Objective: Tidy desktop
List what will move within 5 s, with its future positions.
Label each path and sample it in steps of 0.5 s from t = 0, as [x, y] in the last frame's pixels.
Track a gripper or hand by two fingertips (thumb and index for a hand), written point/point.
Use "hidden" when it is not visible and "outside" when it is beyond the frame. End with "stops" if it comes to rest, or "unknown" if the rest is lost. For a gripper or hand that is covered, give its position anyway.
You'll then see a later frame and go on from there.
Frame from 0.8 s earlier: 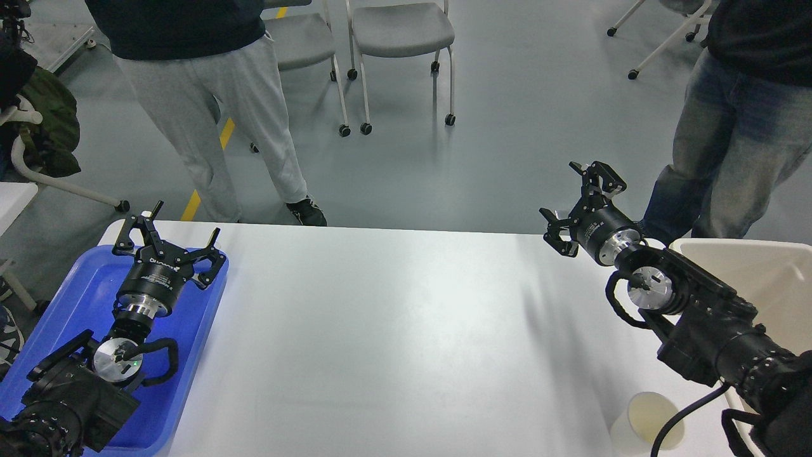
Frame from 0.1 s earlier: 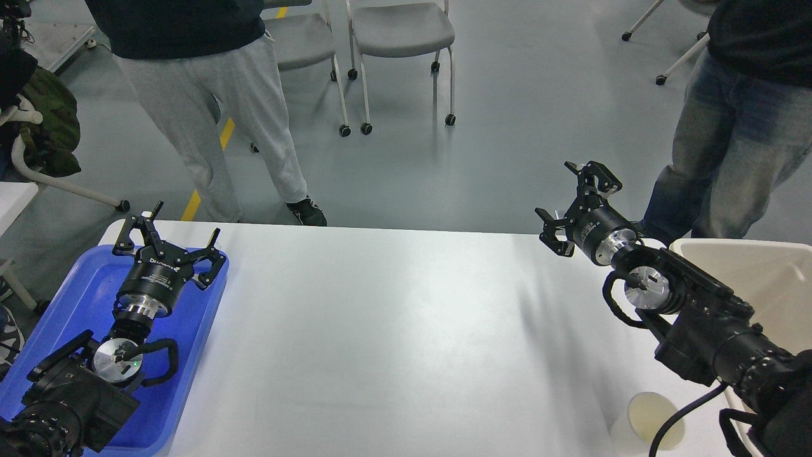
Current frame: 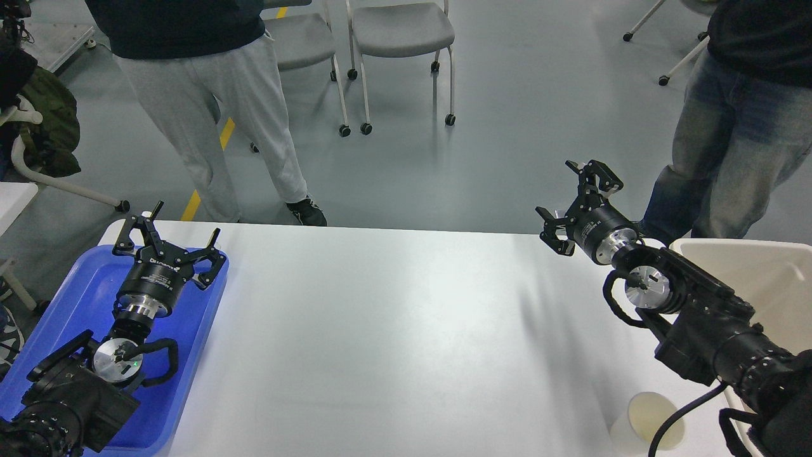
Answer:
white paper cup: [648, 425] [648, 425] [648, 425] [648, 425] [648, 425] [648, 425] [648, 425] [648, 425] [655, 425] [684, 415] [737, 345]
robot's right gripper: [578, 161]/[549, 201] [589, 151]/[568, 196] [624, 150]/[631, 195] [645, 252]/[685, 268] [677, 340]/[723, 336] [675, 379]/[721, 371] [655, 396]/[699, 389] [640, 405]/[673, 401] [653, 409]/[653, 409] [677, 406]/[677, 406] [735, 343]/[735, 343]

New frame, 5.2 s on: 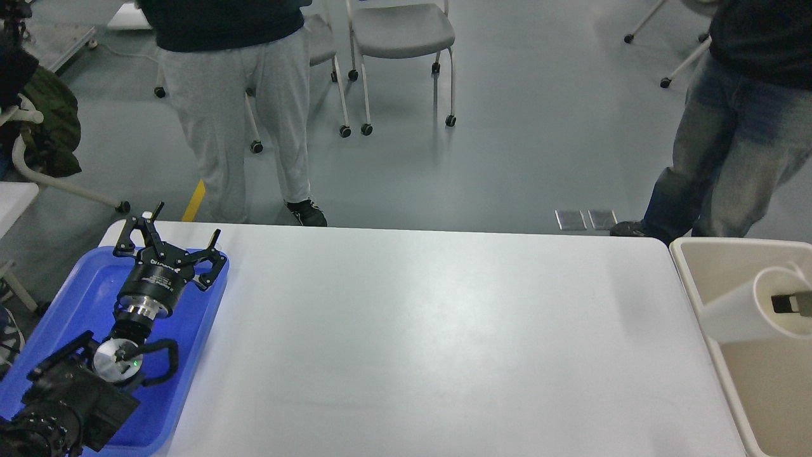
white paper cup: [759, 307] [801, 212] [808, 175] [807, 223] [792, 320] [778, 348] hidden hidden hidden hidden hidden
human hand on the right: outside outside outside outside outside outside outside [790, 237]/[802, 253] outside [759, 352]/[769, 380] outside
robot's right gripper: [758, 290]/[758, 290] outside outside outside outside [801, 346]/[784, 394] [804, 335]/[785, 382] [810, 233]/[770, 273] [712, 120]/[663, 158] [612, 96]/[567, 137] [547, 123]/[507, 162]

